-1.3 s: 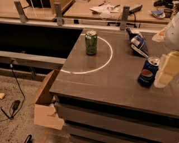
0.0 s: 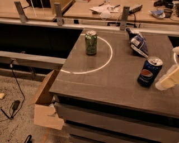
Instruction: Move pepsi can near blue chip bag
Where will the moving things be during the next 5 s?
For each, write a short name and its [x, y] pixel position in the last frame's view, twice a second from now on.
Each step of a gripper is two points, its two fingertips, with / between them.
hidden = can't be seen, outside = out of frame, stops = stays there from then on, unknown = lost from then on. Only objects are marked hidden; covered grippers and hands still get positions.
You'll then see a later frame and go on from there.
blue Pepsi can: [150, 72] [150, 72] [150, 72] [150, 72] [149, 72] [145, 72] [148, 66] [153, 62] [155, 60] [157, 58] [162, 48]
robot gripper: [157, 87]/[173, 50] [159, 84]/[178, 56] [155, 82]/[176, 60] [148, 79]/[168, 63] [141, 75]/[152, 64] [139, 72]/[146, 65] [143, 65]/[149, 59] [147, 62]/[153, 55] [150, 60]/[155, 53] [151, 58]/[156, 51] [156, 48]/[161, 42]

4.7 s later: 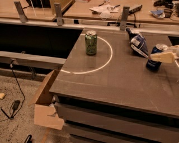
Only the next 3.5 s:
blue Pepsi can: [157, 57] [162, 47] [163, 44] [160, 45] [158, 46] stops
robot gripper: [151, 57]/[157, 51] [157, 47]/[162, 41] [157, 43]/[162, 37] [154, 44]/[159, 39] [153, 46]/[158, 40] [152, 47]/[158, 40] [150, 51]/[160, 38] [148, 53]/[161, 36]

